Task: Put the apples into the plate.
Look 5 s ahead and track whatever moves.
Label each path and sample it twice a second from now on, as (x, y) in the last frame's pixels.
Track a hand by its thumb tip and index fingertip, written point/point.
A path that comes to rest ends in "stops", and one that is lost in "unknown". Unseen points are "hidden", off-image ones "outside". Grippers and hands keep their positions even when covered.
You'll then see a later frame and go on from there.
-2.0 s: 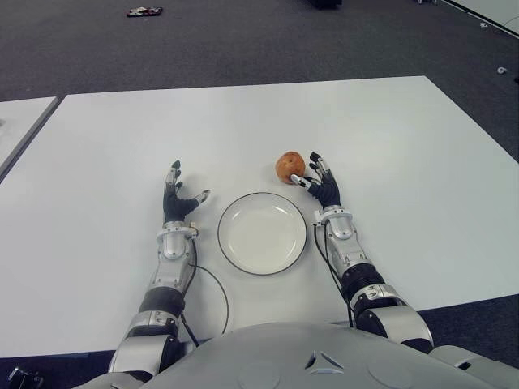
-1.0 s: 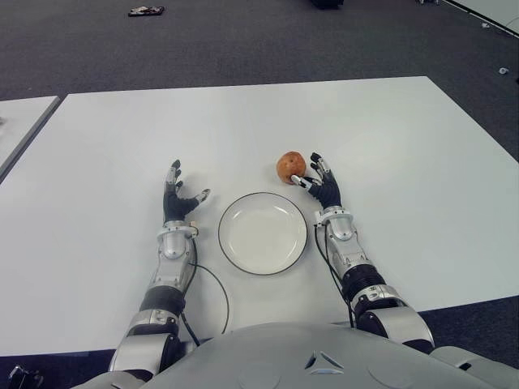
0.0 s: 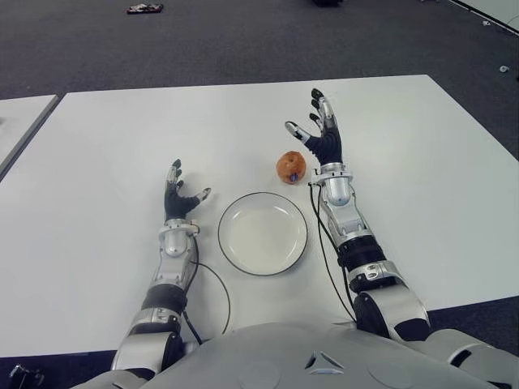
right robot hand: (286, 123)/(314, 90) (272, 125)/(296, 88) (257, 133)/(276, 93) (251, 154)/(264, 112) (259, 163)/(270, 122) (262, 167)/(273, 126) (266, 166)/(278, 125) (270, 166)/(282, 124) (272, 171)/(283, 131) (271, 180)/(281, 141) (270, 182)/(279, 143)

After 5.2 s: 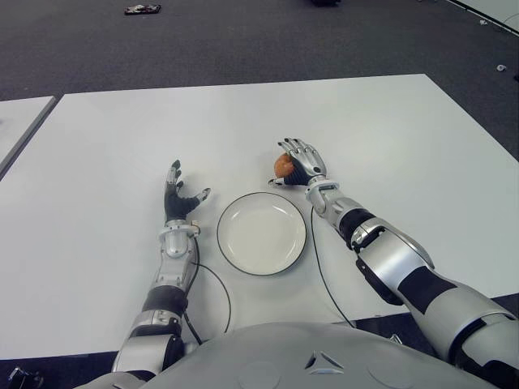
red-orange apple: (289, 168) (286, 169) (285, 169) (286, 169) (286, 169) (287, 169) (289, 167) (295, 146) (291, 121) (280, 123) (263, 166)
right robot hand: (269, 182)/(278, 143) (267, 184)/(276, 144) (266, 185)/(274, 145) (268, 182)/(275, 149) (269, 180)/(276, 154) (270, 178)/(277, 156) (271, 175)/(280, 154) (275, 152)/(286, 131) (270, 129)/(284, 100) (259, 136)/(271, 99) (245, 184)/(247, 143)

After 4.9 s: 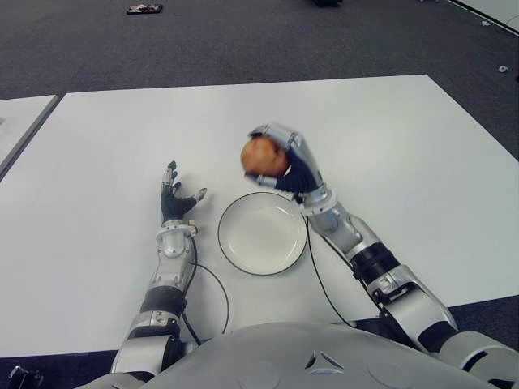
red-orange apple: (264, 158) (257, 197) (252, 223) (251, 228) (251, 225) (252, 228) (253, 237) (254, 243) stops
right robot hand: (246, 175)/(250, 135) (242, 217)/(236, 179) (239, 246)/(229, 210) (239, 251)/(228, 216) (239, 248)/(229, 213) (240, 247)/(229, 209) (244, 250)/(227, 202) (246, 252)/(227, 197) (252, 233)/(237, 175) (266, 197)/(260, 140) (289, 158)/(298, 107)

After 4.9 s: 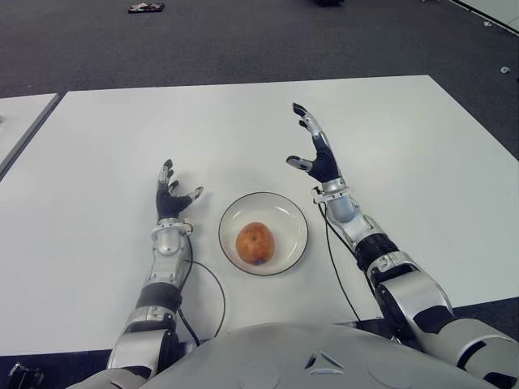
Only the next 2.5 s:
right robot hand: (287, 160)/(294, 105) (295, 153)/(315, 117) (293, 162)/(317, 128) (291, 171)/(318, 140) (288, 179)/(315, 150) (288, 180)/(315, 153)

